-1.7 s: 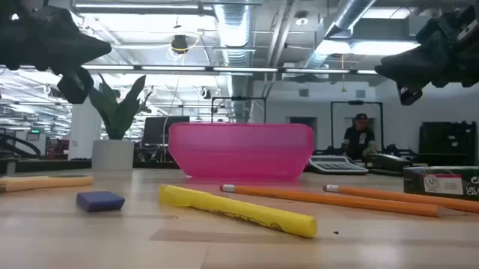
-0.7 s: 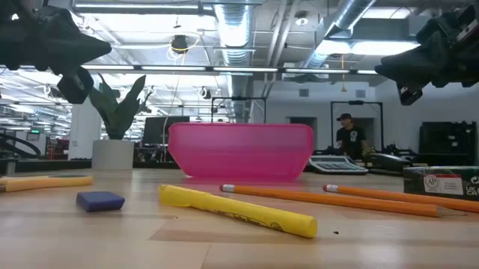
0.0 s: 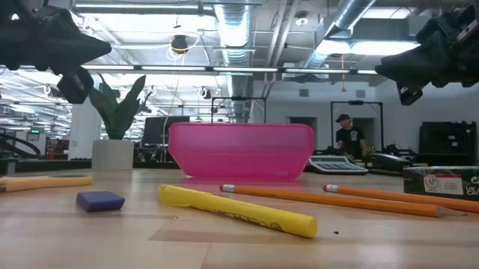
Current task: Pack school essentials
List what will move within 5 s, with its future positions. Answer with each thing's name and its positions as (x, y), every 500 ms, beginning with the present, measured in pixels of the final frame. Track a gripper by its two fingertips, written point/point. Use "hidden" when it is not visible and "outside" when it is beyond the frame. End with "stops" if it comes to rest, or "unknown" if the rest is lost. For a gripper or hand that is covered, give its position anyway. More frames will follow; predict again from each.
orange-handled scissors: (36, 183) (36, 183) (36, 183) (36, 183) (36, 183) (36, 183) (36, 183) (36, 183) (45, 183) (66, 184) (92, 182)
purple eraser: (100, 201) (100, 201) (100, 201) (100, 201) (100, 201) (100, 201) (100, 201) (100, 201) (100, 201) (100, 201) (152, 196)
robot's left gripper: (109, 50)/(109, 50) (109, 50)/(109, 50) (121, 60)/(121, 60) (120, 65)/(120, 53) (99, 23)/outside (50, 53)/(58, 22) outside outside outside (18, 212)/(27, 201) (81, 132)/(89, 116)
robot's right gripper: (383, 62)/(378, 69) (383, 61)/(378, 69) (383, 32)/(378, 44) outside outside outside outside outside outside outside outside/(159, 1)

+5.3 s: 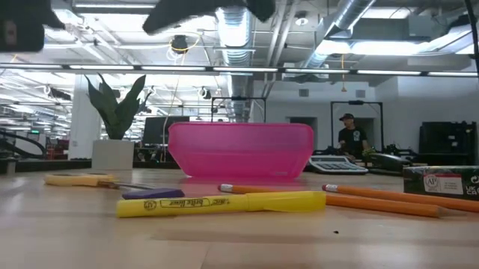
orange-handled scissors: (96, 182) (96, 182) (96, 182) (96, 182) (96, 182) (96, 182) (105, 181) (111, 177) (164, 92) (216, 52) (238, 64)
robot's left gripper: (60, 26)/(62, 1) (47, 13)/outside (52, 4)/outside outside outside outside outside outside outside outside outside
robot's right gripper: outside/(138, 27) (23, 132)/(104, 143) outside/(198, 8) (258, 9)/(289, 47) (74, 54)/(125, 83) (90, 172)/(140, 172) (127, 218)/(151, 215) (133, 190)/(138, 190) (157, 36)/(161, 39) (246, 40)/(249, 41) (266, 91)/(268, 93)

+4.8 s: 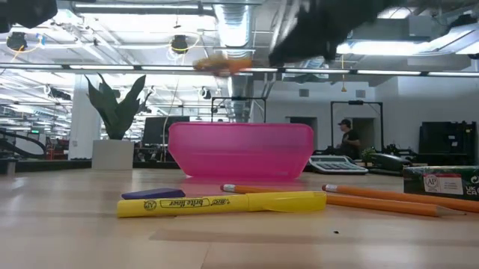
pink plastic pencil case: (240, 150) (240, 150) (240, 153) (240, 159) (240, 163) stops
green and yellow crayon box: (446, 183) (446, 183) (446, 183) (446, 183) (446, 183) (446, 183) (446, 183) (446, 183) (443, 173) (423, 125) (352, 92)
robot's left gripper: outside outside (95, 1)/outside (95, 1)/outside (95, 4)/outside (94, 7)/outside (93, 18)/outside (95, 23)/outside stops
robot's right gripper: (267, 62)/(269, 64) (251, 121)/(253, 123) (251, 134)/(252, 136) (261, 151)/(265, 155) (270, 85)/(275, 102) (466, 53)/(435, 91) outside/(466, 134) outside/(450, 167) outside/(442, 179) outside/(443, 164) (312, 74)/(298, 81)

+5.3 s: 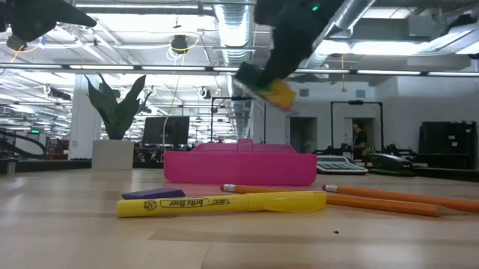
green and yellow crayon box: (264, 87) (254, 134) (253, 144) (252, 153) (251, 163) stops
orange pencil: (408, 198) (408, 198) (408, 198) (408, 198) (408, 198) (408, 198) (408, 198) (406, 196) (401, 192) (397, 194) (394, 196)
robot's right gripper: (257, 83)/(259, 88) (247, 135)/(249, 135) (255, 153)/(257, 150) (258, 155)/(260, 151) (273, 91)/(276, 107) (401, 67)/(401, 104) (444, 203)/(456, 212) (464, 218)/(465, 217) (451, 170)/(451, 170) (361, 95)/(362, 98) (426, 123)/(420, 137)

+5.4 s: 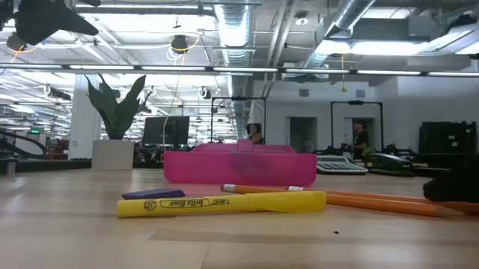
orange pencil: (391, 199) (391, 194) (378, 183) (309, 147) (240, 110) (249, 133) hidden hidden hidden hidden hidden
robot's left gripper: (98, 31)/(99, 7) (102, 38)/(105, 15) (103, 37)/(106, 15) (105, 35)/(108, 14) (106, 35)/(109, 14) (106, 35)/(109, 14) (107, 34)/(110, 14) (107, 34)/(110, 14) (106, 35)/(107, 15) stops
robot's right gripper: (442, 226)/(444, 226) (433, 228)/(433, 226) (394, 162)/(394, 162) (311, 89)/(312, 89) (244, 106)/(244, 106) (251, 128)/(252, 128) (238, 117)/(242, 121) (280, 13)/(284, 41) (327, 143)/(338, 166) (342, 236)/(352, 233) (344, 223)/(345, 223)

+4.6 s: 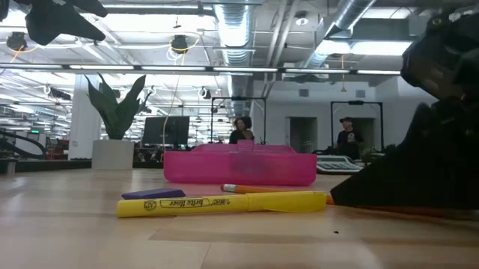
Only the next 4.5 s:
orange pencil: (344, 201) (342, 198) (303, 102) (253, 115) (250, 135) (256, 138) (259, 137) hidden hidden hidden
robot's right gripper: (346, 239)/(354, 234) (340, 207)/(341, 207) (295, 95)/(295, 95) (248, 110)/(249, 110) (248, 129)/(249, 129) (252, 135)/(253, 135) (250, 135)/(255, 136) (234, 28)/(238, 53) (273, 44)/(262, 78) (256, 168)/(242, 177)

